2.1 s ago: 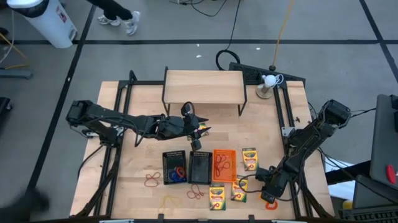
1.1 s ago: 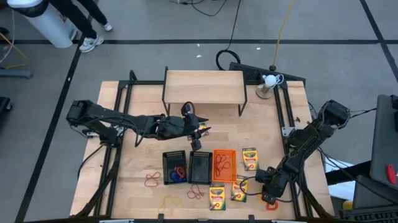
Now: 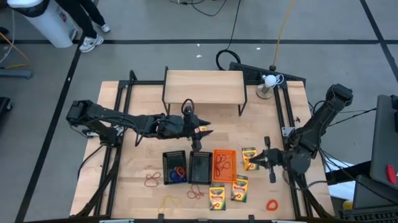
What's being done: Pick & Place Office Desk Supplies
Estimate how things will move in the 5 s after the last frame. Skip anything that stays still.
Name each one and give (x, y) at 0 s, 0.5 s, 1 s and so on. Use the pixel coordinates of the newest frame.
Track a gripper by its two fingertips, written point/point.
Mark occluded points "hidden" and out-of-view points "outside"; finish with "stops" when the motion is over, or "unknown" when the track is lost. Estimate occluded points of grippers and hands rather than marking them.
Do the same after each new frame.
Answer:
yellow hair tie: (247, 163) (241, 151) (236, 149) (231, 148) stops
robot's left gripper: (211, 124)/(213, 131) (219, 137)/(219, 145) (225, 141)/(225, 149) (227, 144)/(227, 152) (226, 146)/(227, 153) (226, 146)/(227, 154) (231, 148)/(231, 155) (231, 147)/(231, 155) (230, 151)/(230, 158) (230, 151)/(229, 158) (229, 155)/(229, 155)
robot's right gripper: (248, 160)/(248, 160) (243, 147)/(243, 147) (237, 143)/(237, 143) (232, 143)/(232, 143) (228, 144)/(228, 144) stops

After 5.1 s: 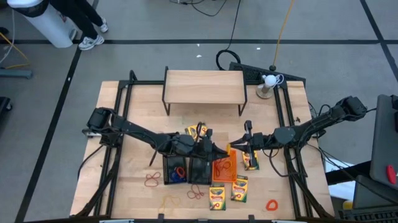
yellow hair tie: (228, 149) (229, 149) (228, 145) (220, 143) hidden hidden (177, 169) (177, 170) hidden hidden (177, 170)
robot's left gripper: (229, 155)/(229, 155) (229, 155)/(229, 155) (226, 148)/(226, 148) (220, 145)/(220, 145) (198, 155)/(198, 155) (178, 161)/(179, 161) (174, 169)/(175, 171) (179, 158)/(181, 163) (196, 151)/(198, 159) (201, 144)/(203, 151) (204, 139)/(206, 146)
robot's right gripper: (228, 145)/(228, 144) (229, 149)/(228, 141) (229, 150)/(228, 140) (229, 149)/(228, 140) (233, 147)/(232, 139) (233, 148)/(232, 139) (233, 148)/(232, 140) (233, 148)/(232, 140) (250, 163)/(247, 157) (265, 181)/(265, 177) (264, 197)/(264, 193)

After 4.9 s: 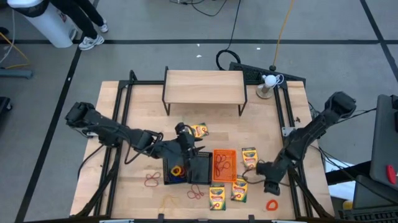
robot's left gripper: (203, 140)/(205, 147) (203, 142)/(206, 148) (203, 151)/(206, 158) (206, 152)/(209, 158) (206, 152)/(209, 158) (206, 152)/(209, 158) (206, 152)/(209, 158) (206, 152)/(209, 158) stops
robot's right gripper: (265, 193)/(265, 188) (268, 203)/(268, 199) (268, 209)/(267, 204) (269, 210)/(267, 205) (269, 210)/(267, 205) (268, 213)/(265, 207) (269, 214)/(266, 208) (269, 214)/(266, 208) (268, 214)/(267, 212) stops

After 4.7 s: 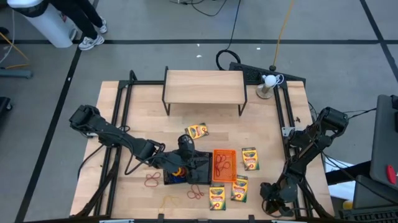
robot's right gripper: (268, 215)/(267, 213) (266, 215)/(264, 210) (265, 214)/(263, 210) (268, 217)/(266, 212) (266, 212)/(264, 207) (269, 215)/(267, 210) outside/(266, 220) (269, 217)/(267, 212) (272, 207)/(270, 202) (277, 198)/(275, 193) (277, 207)/(275, 202)

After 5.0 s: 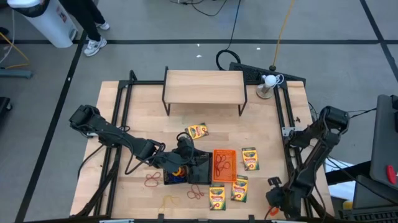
orange hair tie: (274, 209) (273, 209) (268, 205) (260, 192) (247, 173) (236, 165) (232, 163) (230, 162) (228, 162) stops
robot's left gripper: (206, 153)/(209, 159) (206, 154)/(209, 159) (206, 154)/(209, 160) (206, 155)/(209, 161) (209, 159)/(211, 165) (219, 158)/(221, 165) (220, 156)/(221, 163) (222, 158)/(223, 164) (222, 158)/(224, 164) (230, 162)/(231, 168) (230, 170)/(230, 171)
robot's right gripper: (277, 207)/(275, 202) (273, 205)/(271, 200) (270, 201)/(270, 201) (262, 190)/(262, 190) (251, 164)/(251, 164) (240, 159)/(240, 159) (234, 160)/(234, 160) (234, 160)/(234, 160) (231, 159)/(231, 159) stops

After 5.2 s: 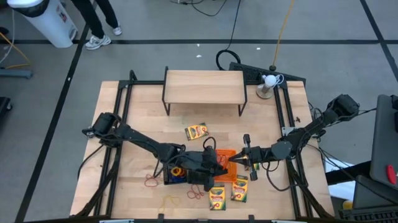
orange hair tie: (225, 162) (225, 161) (197, 155) (179, 167) (175, 170) stops
robot's left gripper: (227, 171)/(227, 172) (227, 167)/(227, 167) (197, 159)/(198, 159) (171, 172)/(172, 173) (171, 168)/(172, 171) (178, 143)/(181, 149) (182, 141)/(184, 148) (157, 164)/(159, 171) (148, 177)/(151, 183) (146, 172)/(148, 178) (151, 171)/(152, 178)
robot's right gripper: (228, 159)/(228, 159) (231, 171)/(229, 163) (233, 165)/(231, 154) (239, 159)/(237, 149) (239, 158)/(237, 148) (239, 159)/(237, 148) (237, 159)/(235, 149) (234, 151)/(233, 141) stops

